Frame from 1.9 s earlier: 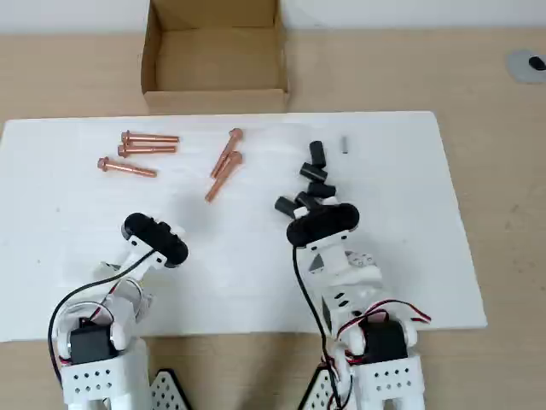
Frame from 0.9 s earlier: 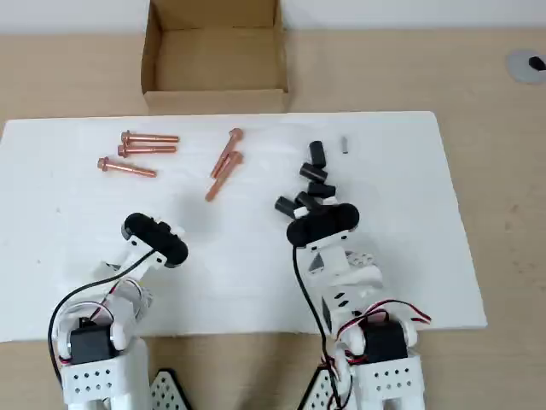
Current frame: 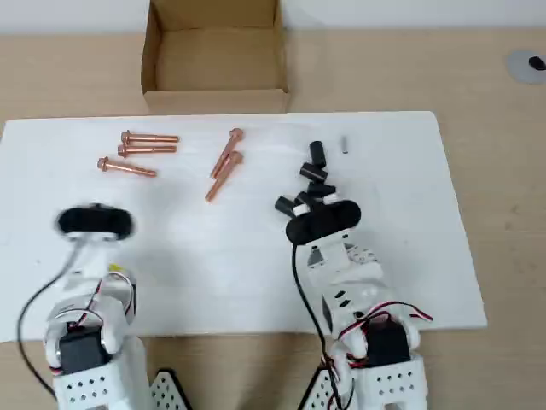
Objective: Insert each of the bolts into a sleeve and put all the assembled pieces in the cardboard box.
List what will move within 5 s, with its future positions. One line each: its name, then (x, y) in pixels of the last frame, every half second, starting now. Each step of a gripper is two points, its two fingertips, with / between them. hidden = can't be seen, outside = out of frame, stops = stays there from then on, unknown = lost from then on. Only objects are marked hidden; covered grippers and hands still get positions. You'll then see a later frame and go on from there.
copper bolt: (127, 167) (127, 167) (127, 167) (127, 167) (129, 164) (128, 166) (124, 168) (113, 158) (101, 149) (97, 174) (94, 191)
copper bolt: (149, 138) (149, 138) (149, 138) (149, 138) (149, 138) (149, 138) (149, 138) (148, 143) (147, 148) stops
left gripper: (104, 265)/(113, 264) (78, 216)/(105, 202) (92, 174)/(104, 196) (101, 156)/(109, 190) (103, 146)/(107, 175) (106, 148)/(106, 170) (108, 157)/(108, 173) (99, 145)/(104, 151) (89, 133)/(100, 130) (90, 167)/(105, 163) (89, 188)/(105, 184)
right gripper: (324, 261)/(334, 258) (329, 208)/(350, 202) (310, 182)/(335, 171) (302, 171)/(329, 159) (301, 173)/(329, 161) (300, 175)/(328, 162) (300, 176)/(328, 163) (298, 182)/(327, 170) (296, 188)/(326, 176) (286, 203)/(313, 184) (281, 211)/(306, 188)

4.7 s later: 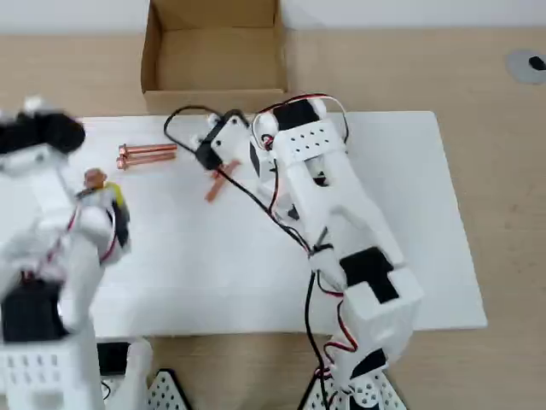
copper bolt: (96, 188) (92, 192) (87, 197) (84, 201) (84, 201) (85, 201) (85, 200) (84, 199) (94, 198) (109, 198) (136, 200)
left gripper: (92, 185)/(108, 182) (87, 189)/(103, 185) (81, 193)/(98, 187) (77, 196)/(94, 190) (77, 196)/(94, 190) (76, 196)/(94, 190) (75, 195)/(94, 190) (73, 195)/(92, 188) (77, 193)/(96, 184) (87, 192)/(107, 182) (113, 190)/(136, 184)
right gripper: (282, 210)/(307, 188) (281, 212)/(306, 189) (280, 214)/(304, 190) (280, 215)/(303, 191) (280, 215)/(301, 194) (282, 216)/(295, 199) (284, 215)/(297, 199) (291, 203)/(303, 188) (298, 195)/(312, 181) (296, 193)/(312, 179) (256, 213)/(272, 198)

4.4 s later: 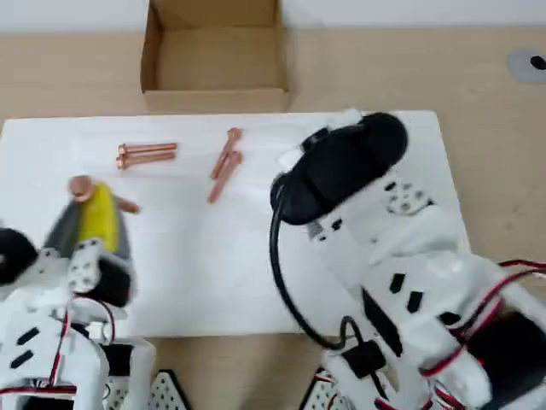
copper bolt: (104, 197) (131, 200) (157, 202) (174, 203) (191, 198) (198, 201) (202, 211) (203, 221) (216, 215) (249, 120) (249, 51)
left gripper: (82, 192)/(102, 182) (108, 191)/(130, 184) (134, 189)/(159, 185) (149, 188)/(177, 185) (173, 183)/(196, 182) (184, 187)/(205, 188) (186, 214)/(211, 225) (187, 234)/(221, 258) (145, 218)/(195, 232) (89, 184)/(136, 181) (79, 180)/(124, 175)
right gripper: (304, 190)/(320, 175) (264, 209)/(280, 194) (224, 228)/(241, 213) (200, 240)/(216, 224) (202, 241)/(217, 224) (203, 242)/(218, 224) (202, 244)/(218, 225) (201, 245)/(219, 227) (210, 228)/(227, 210) (238, 134)/(258, 122) (239, 63)/(258, 55)

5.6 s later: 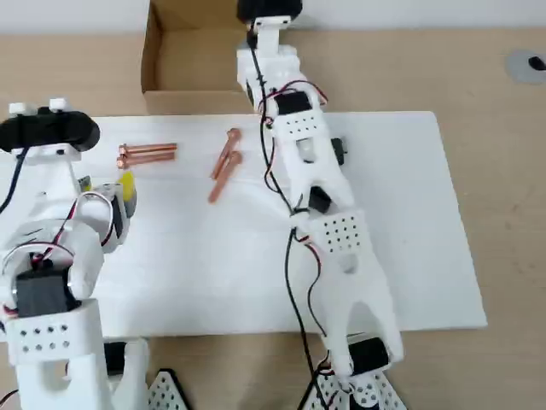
copper bolt: (226, 177) (226, 177) (226, 177) (223, 176) (221, 176) (217, 174) (205, 173) (193, 184) (193, 190) (193, 191) (194, 186)
copper bolt: (226, 153) (226, 153) (226, 153) (223, 152) (220, 152) (218, 151) hidden hidden (183, 150) hidden hidden
left gripper: (89, 177)/(129, 172) (115, 168)/(153, 166) (141, 159)/(178, 160) (166, 152)/(202, 154) (191, 145)/(226, 149) (209, 140)/(242, 146) (198, 142)/(227, 148) (186, 143)/(215, 151) (187, 146)/(217, 150) (183, 176)/(215, 169) (188, 178)/(212, 174)
right gripper: (249, 84)/(269, 81) (251, 84)/(278, 81) (259, 81)/(293, 78) (294, 69)/(328, 67) (329, 57)/(364, 56) (357, 47)/(392, 47) stops

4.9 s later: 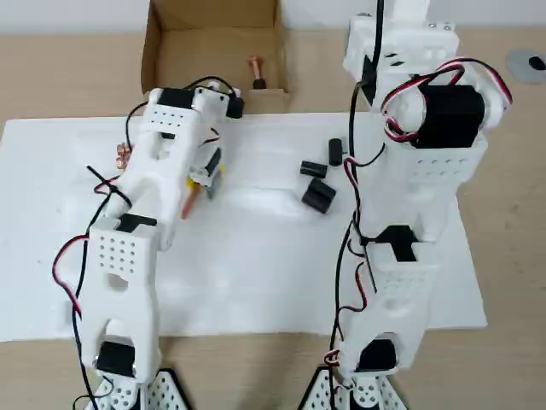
copper bolt: (195, 191) (189, 166) hidden (149, 130) (123, 173) (124, 178) (126, 183) stops
black sleeve: (317, 201) (307, 192) stops
left gripper: (189, 181)/(215, 176) (183, 164)/(200, 168) (175, 122)/(192, 127) (145, 135)/(168, 140) (114, 175)/(134, 172) (116, 179)/(135, 175) (117, 184)/(137, 179) stops
right gripper: (357, 49)/(392, 49) (357, 49)/(392, 49) (355, 54)/(390, 54) (328, 107)/(365, 105) (313, 145)/(348, 138) (317, 151)/(350, 145) (321, 156)/(352, 152) (323, 158)/(353, 155) (325, 155)/(354, 152) (332, 141)/(360, 139) (331, 158)/(357, 151)

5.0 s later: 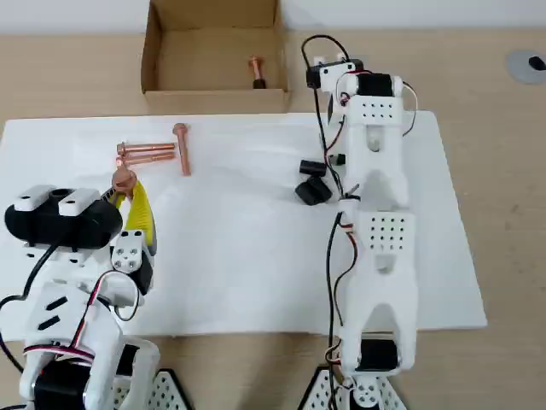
copper bolt: (126, 185) (126, 185) (128, 188) (127, 189) (117, 190) (103, 204) (92, 225) (89, 223) (90, 204) (102, 173) (142, 184)
black sleeve: (339, 153) (334, 153) (333, 154) (333, 154) hidden hidden (317, 82) (265, 168) (210, 206) (197, 237) (193, 242)
left gripper: (118, 185)/(137, 180) (118, 185)/(137, 180) (119, 188)/(139, 183) (119, 189)/(138, 184) (108, 190)/(129, 184) (93, 205)/(115, 197) (78, 223)/(101, 215) (70, 220)/(95, 208) (70, 203)/(96, 190) (84, 173)/(108, 159) (126, 177)/(148, 169)
right gripper: (331, 158)/(357, 151) (326, 161)/(351, 150) (324, 160)/(344, 150) (325, 160)/(343, 149) (326, 143)/(344, 135) (327, 100)/(347, 94) (307, 88)/(329, 83) (253, 177)/(276, 166) (203, 220)/(223, 206) (189, 248)/(209, 228) (185, 254)/(204, 232)

